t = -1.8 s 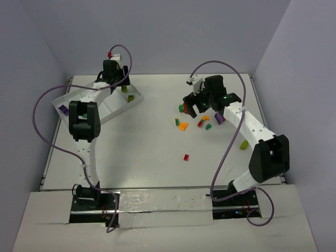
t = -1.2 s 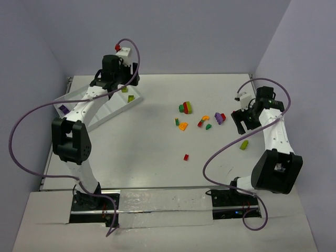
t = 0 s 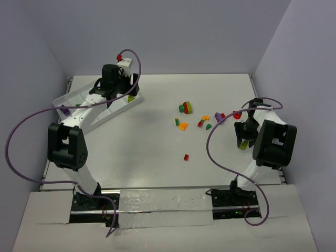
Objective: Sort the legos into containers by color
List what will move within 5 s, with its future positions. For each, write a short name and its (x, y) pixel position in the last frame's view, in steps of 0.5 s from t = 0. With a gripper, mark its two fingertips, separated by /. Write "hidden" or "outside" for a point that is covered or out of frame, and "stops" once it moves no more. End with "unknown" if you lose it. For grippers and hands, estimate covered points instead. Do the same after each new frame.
lime green brick: (244, 145) (243, 144) (208, 130) (163, 116) (155, 118) (154, 116) (150, 107) (131, 77) hidden (116, 83) (116, 83)
robot's left gripper: (126, 85)/(139, 88) (124, 88)/(139, 91) (124, 103)/(134, 104) (137, 110)/(141, 110) (148, 112)/(150, 114) (152, 114)/(153, 115) (153, 111)/(154, 111) (125, 75)/(127, 75) (115, 79)/(119, 78) (110, 77)/(120, 76) (107, 71)/(119, 70)
robot's right gripper: (239, 147)/(249, 147) (241, 145)/(245, 145) (205, 123)/(207, 121) (166, 119)/(166, 117) (158, 121)/(158, 120) (156, 120)/(157, 118) (155, 121)/(158, 115) (173, 109)/(182, 104) (176, 109)/(185, 104) (178, 106)/(190, 101) (200, 114)/(212, 110)

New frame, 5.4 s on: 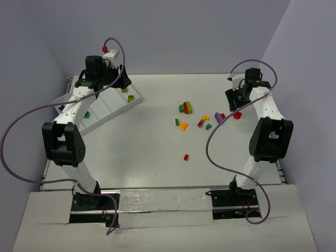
purple rounded lego: (219, 118) (219, 118) (219, 118) (218, 119) (216, 120) (208, 109) (167, 111) (160, 115) (158, 117) (158, 117) (134, 105)
red square brick: (223, 117) (223, 117) hidden hidden hidden hidden hidden hidden hidden hidden (162, 119)
robot's left gripper: (121, 80)/(131, 82) (128, 88)/(137, 90) (130, 89)/(138, 91) (130, 88)/(138, 90) (129, 89)/(138, 91) (132, 99)/(140, 99) (144, 109)/(151, 107) (152, 113)/(158, 110) (158, 115)/(161, 113) (159, 115)/(161, 113) (139, 106)/(141, 104)
robot's right gripper: (230, 111)/(239, 107) (230, 116)/(236, 108) (227, 119)/(228, 106) (221, 125)/(221, 113) (219, 124)/(219, 120) (210, 112)/(210, 107) (171, 117)/(172, 111) (165, 119)/(166, 113) (163, 121)/(164, 115) stops

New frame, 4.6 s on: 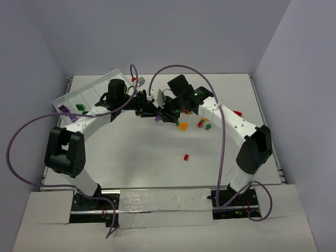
purple rounded lego: (158, 117) (126, 103) (75, 105) (72, 117) (70, 122) (75, 126) hidden hidden hidden hidden hidden
red square brick: hidden (162, 119) (162, 118) (159, 116) (158, 115) (157, 116) (148, 112) (140, 113) (137, 114) (136, 113) (132, 111)
robot's left gripper: (159, 114)/(161, 113) (125, 103)/(127, 100) (72, 106)/(77, 104) (68, 118)/(73, 115) (67, 123)/(72, 120) (64, 120)/(74, 114) (108, 101)/(115, 98) (132, 110)/(137, 105) (135, 110)/(139, 106) (136, 111)/(140, 108) (137, 113)/(139, 111)
robot's right gripper: (163, 121)/(165, 115) (164, 122)/(165, 116) (163, 121)/(164, 115) (160, 119)/(162, 113) (159, 118)/(161, 112) (158, 120)/(160, 114) (149, 115)/(150, 110) (139, 119)/(140, 113) stops

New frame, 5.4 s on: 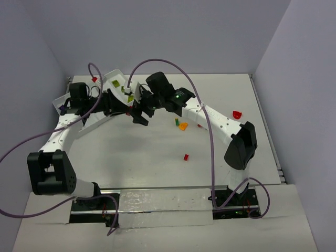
red square brick: (130, 110) (98, 101) (96, 105) (96, 108) (96, 109) (96, 109) (96, 109) (96, 109) hidden hidden (96, 109)
dark green square brick: hidden (182, 108) (182, 108) (182, 108) (182, 108) (182, 109) (181, 109) (180, 111) (175, 104) (171, 92) (169, 91)
red and lime lego stack: hidden (187, 108) (187, 108) (187, 108) (187, 108) (187, 108) (187, 108) (186, 110) (180, 106) (173, 98) (171, 97)
robot's left gripper: (128, 110)/(130, 108) (96, 99)/(101, 98) (93, 104)/(99, 103) (91, 101)/(100, 99) (95, 94)/(105, 93) (98, 91)/(108, 89) (98, 91)/(111, 89) (106, 96)/(117, 93) (119, 98)/(130, 97) (140, 92)/(153, 93) (155, 95)/(168, 96)
robot's right gripper: (133, 121)/(138, 105) (149, 121)/(155, 106) (170, 110)/(180, 99) (180, 113)/(192, 103) (188, 109)/(200, 102) (181, 106)/(195, 103) (178, 110)/(192, 106) (179, 109)/(189, 107) (174, 101)/(183, 103) (171, 89)/(175, 98) (170, 87)/(172, 98)

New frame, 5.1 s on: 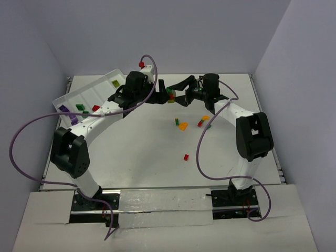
dark green square brick: (169, 91) hidden hidden hidden (159, 96) (153, 102) (149, 104) (148, 106) (148, 108) (147, 110) (148, 119)
red and lime lego stack: (171, 97) (170, 98) (169, 97) (167, 97) (160, 103) (155, 110) (152, 112) (151, 114) (150, 116) (150, 117) (153, 126)
robot's left gripper: (156, 95)/(169, 97) (159, 92)/(172, 93) (163, 92)/(172, 93) (164, 92)/(170, 92) (155, 98)/(159, 98) (153, 105)/(154, 105) (149, 106)/(150, 107) (149, 109)/(149, 110) (149, 110)/(149, 110) (145, 105)/(147, 107) (144, 111)/(146, 115)
robot's right gripper: (169, 88)/(171, 98) (167, 89)/(170, 99) (166, 88)/(168, 98) (166, 86)/(168, 101) (179, 80)/(180, 92) (171, 93)/(171, 96) (163, 108)/(166, 105) (156, 119)/(157, 114) (154, 115)/(154, 113) (155, 117)/(156, 114) (157, 125)/(157, 121)

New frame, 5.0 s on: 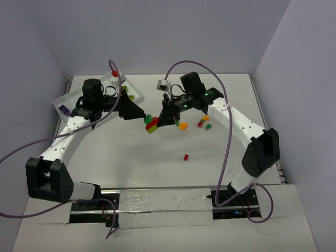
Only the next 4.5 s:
dark green square brick: (148, 119) (147, 120) (144, 118) (141, 113) (132, 106) (85, 110) (85, 117) (88, 120) (88, 120) hidden
red and lime lego stack: (153, 125) (152, 126) (152, 127) (152, 127) (153, 127) (154, 126) (154, 126) (153, 126) (150, 130) (144, 134)
robot's left gripper: (144, 111)/(146, 114) (144, 113)/(146, 117) (147, 120)/(147, 122) (146, 118)/(146, 119) (129, 106)/(131, 107) (81, 113)/(86, 112) (81, 118)/(86, 117) (81, 117)/(91, 116) (121, 105)/(125, 110) (141, 122)/(143, 127)
robot's right gripper: (157, 125)/(157, 121) (155, 126)/(156, 122) (155, 125)/(156, 121) (155, 126)/(156, 122) (157, 127)/(158, 122) (157, 126)/(159, 122) (157, 126)/(159, 122) (157, 126)/(159, 122) (153, 130)/(154, 126) (148, 133)/(149, 129)

